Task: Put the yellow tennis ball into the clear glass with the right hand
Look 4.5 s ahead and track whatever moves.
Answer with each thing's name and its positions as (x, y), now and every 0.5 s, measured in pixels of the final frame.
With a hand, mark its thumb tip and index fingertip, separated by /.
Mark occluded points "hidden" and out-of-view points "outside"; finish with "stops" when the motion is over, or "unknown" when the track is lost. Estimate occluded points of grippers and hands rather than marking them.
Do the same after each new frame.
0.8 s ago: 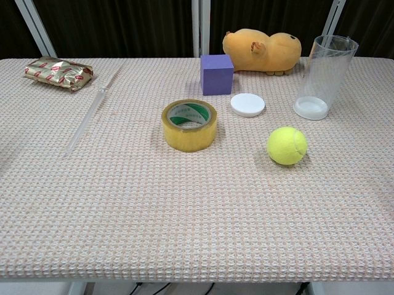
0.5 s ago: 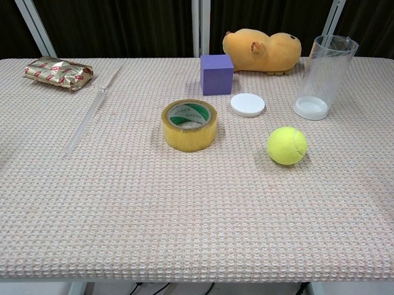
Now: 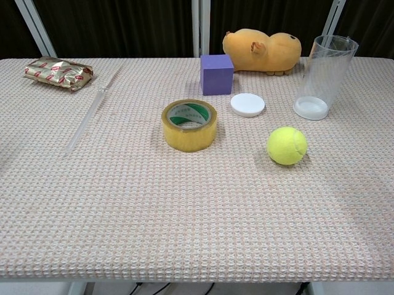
yellow tennis ball: (287, 146) (287, 146) (287, 146) (287, 146) (288, 118) (330, 48) (359, 1) (353, 12) (335, 53) (316, 97)
robot hand: outside outside (313, 164)/(276, 106) (293, 167)/(264, 131) (287, 140)/(266, 111) (321, 60)/(307, 45) (346, 13)/(337, 0) (343, 32)/(335, 4) (341, 39)/(337, 7) (345, 37)/(345, 0)

